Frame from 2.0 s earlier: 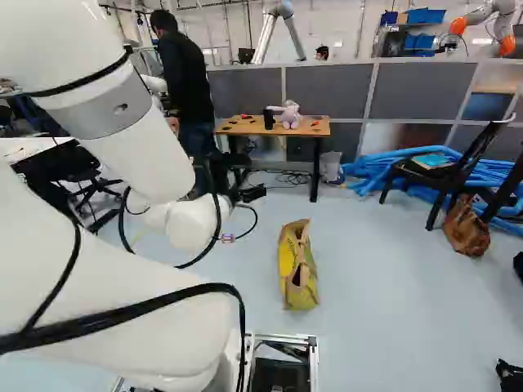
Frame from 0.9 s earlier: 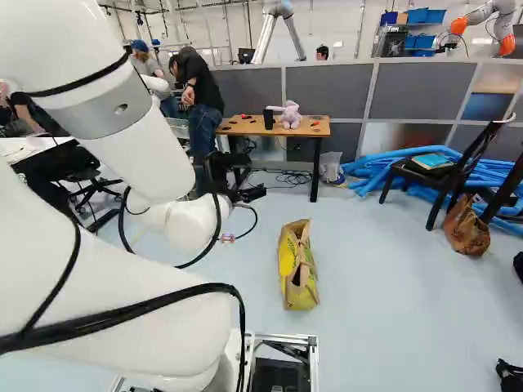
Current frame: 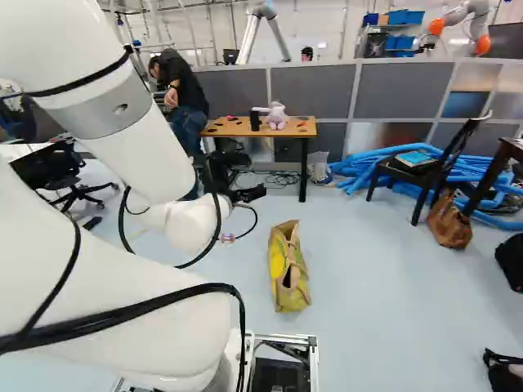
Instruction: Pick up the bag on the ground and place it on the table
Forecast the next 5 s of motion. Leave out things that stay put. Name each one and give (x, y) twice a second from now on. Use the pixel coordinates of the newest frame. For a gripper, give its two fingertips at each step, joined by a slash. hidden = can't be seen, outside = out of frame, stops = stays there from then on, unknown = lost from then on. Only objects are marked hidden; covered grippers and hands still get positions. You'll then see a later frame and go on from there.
yellow and tan tote bag: (288, 267) (269, 270) (267, 275) stops
black robot gripper: (204, 163)/(248, 162) (204, 163)/(248, 162) (204, 164)/(248, 162) (205, 167)/(249, 165) (208, 173)/(252, 171) (211, 180)/(255, 178) (216, 189)/(262, 188) (222, 200)/(268, 200) (226, 209)/(270, 209) (230, 217)/(272, 216) (232, 223)/(273, 222)

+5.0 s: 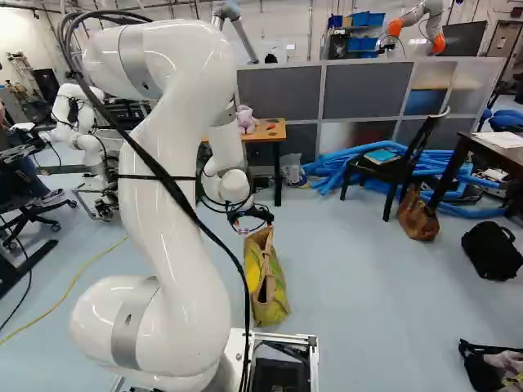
black robot gripper: (232, 223)/(273, 222) (235, 226)/(274, 226) (238, 230)/(276, 229) (241, 233)/(278, 234) (243, 236)/(279, 238) (244, 240)/(279, 242) (245, 244)/(279, 245) (247, 248)/(279, 248) (250, 252)/(279, 252) (253, 257)/(279, 256) (257, 261)/(276, 260)

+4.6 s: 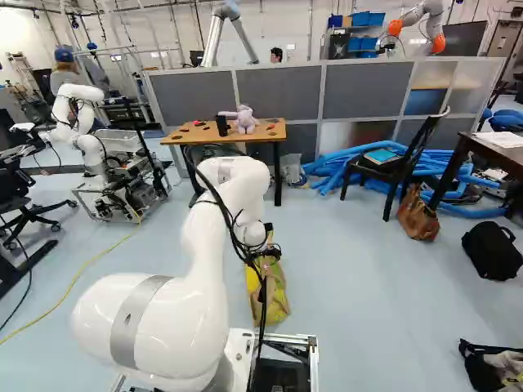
yellow and tan tote bag: (266, 278) (266, 279) (267, 279) (267, 279) (269, 278) (270, 276) (270, 273) (266, 268) (265, 263) (264, 259) (264, 255)
black robot gripper: (254, 258)/(279, 257) (257, 262)/(276, 261) (260, 265)/(273, 264) (263, 269)/(270, 268) (263, 266)/(269, 266) (263, 264)/(269, 263) (262, 260)/(268, 259) (261, 256)/(266, 255) (260, 251)/(265, 250) (259, 246)/(264, 245) (258, 241)/(263, 240)

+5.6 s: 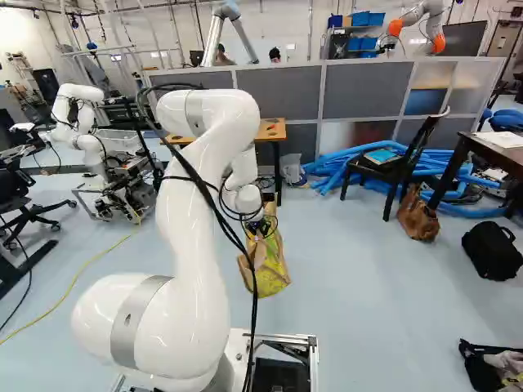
yellow and tan tote bag: (263, 249) (262, 245) (262, 241) (261, 237) (260, 233) (259, 229) (258, 224) (257, 219) (256, 213) (255, 208) (254, 202)
black robot gripper: (257, 235)/(262, 234) (255, 230)/(261, 229) (255, 225)/(260, 224) (254, 219)/(260, 219) (253, 214)/(258, 213) (251, 208)/(257, 208) (250, 202)/(256, 201) (249, 195)/(255, 194) (247, 188)/(254, 187) (246, 181)/(253, 180) (245, 173)/(251, 172)

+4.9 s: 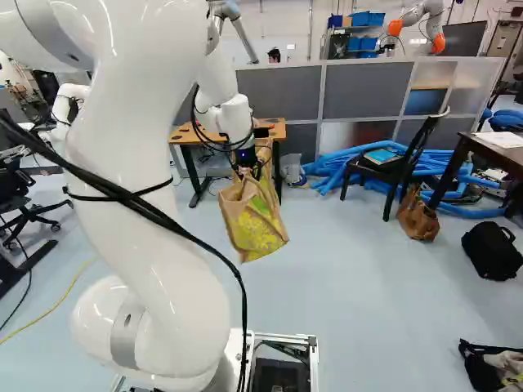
yellow and tan tote bag: (254, 203) (253, 197) (251, 191) (249, 184) (246, 176) (244, 168) (243, 161) (240, 153) (238, 145) (236, 140) (236, 140)
black robot gripper: (245, 175)/(252, 174) (244, 167)/(250, 166) (242, 158)/(248, 158) (240, 149)/(247, 148) (237, 139)/(245, 138) (236, 129)/(243, 128) (234, 119)/(242, 118) (233, 109)/(241, 108) (231, 98)/(239, 97) (230, 92)/(238, 91) (230, 91)/(238, 91)

